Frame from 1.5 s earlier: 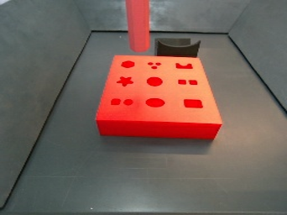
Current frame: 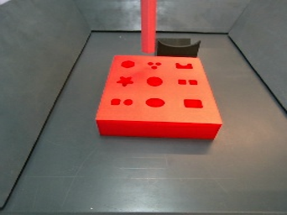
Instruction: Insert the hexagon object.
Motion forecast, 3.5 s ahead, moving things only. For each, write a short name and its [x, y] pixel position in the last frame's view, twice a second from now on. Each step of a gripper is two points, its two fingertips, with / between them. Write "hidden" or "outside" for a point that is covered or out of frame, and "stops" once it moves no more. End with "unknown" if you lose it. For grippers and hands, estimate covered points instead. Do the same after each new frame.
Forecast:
red hexagonal peg: [148, 19] [139, 22] [130, 25] [128, 27] [127, 29] [126, 34] [126, 40] [126, 53]
robot gripper: outside outside [118, 7]/[136, 4] [118, 9]/[136, 6] [117, 12]/[135, 9] [117, 18]/[135, 15] [117, 26]/[134, 23] [118, 42]/[134, 38]

